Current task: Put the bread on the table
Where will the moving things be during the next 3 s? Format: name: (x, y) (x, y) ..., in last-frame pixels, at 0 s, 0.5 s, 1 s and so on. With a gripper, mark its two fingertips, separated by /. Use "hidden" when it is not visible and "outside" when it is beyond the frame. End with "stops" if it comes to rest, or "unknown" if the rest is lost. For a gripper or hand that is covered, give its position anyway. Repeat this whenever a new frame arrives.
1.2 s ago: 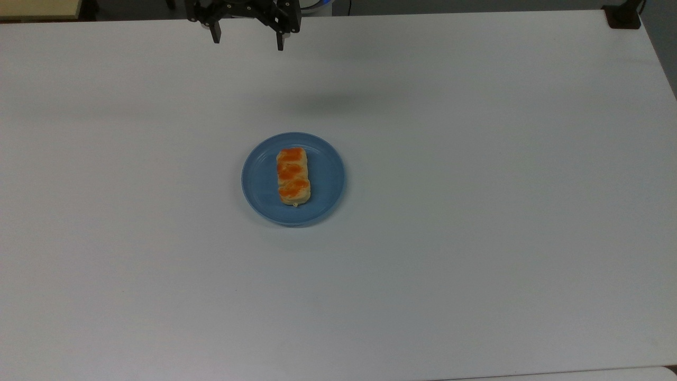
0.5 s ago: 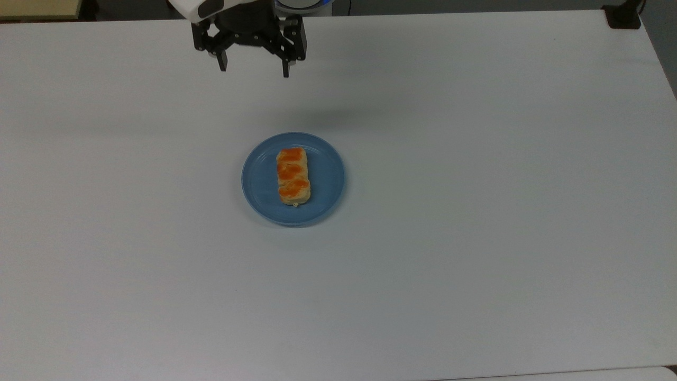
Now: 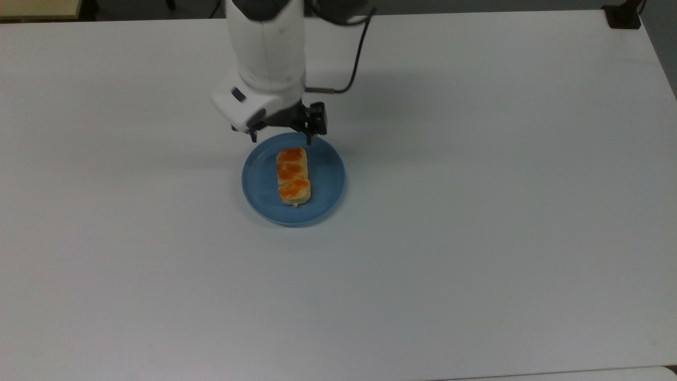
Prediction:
golden bread roll: (293, 177) (293, 177) (296, 177) (248, 170) (203, 174) (175, 187) (175, 187)
gripper: (255, 135)/(305, 138) (280, 170)/(325, 170) (285, 173)/(309, 173) (260, 168)/(275, 169) (163, 166)/(184, 167) (157, 183)/(193, 185) (160, 113)/(213, 126)

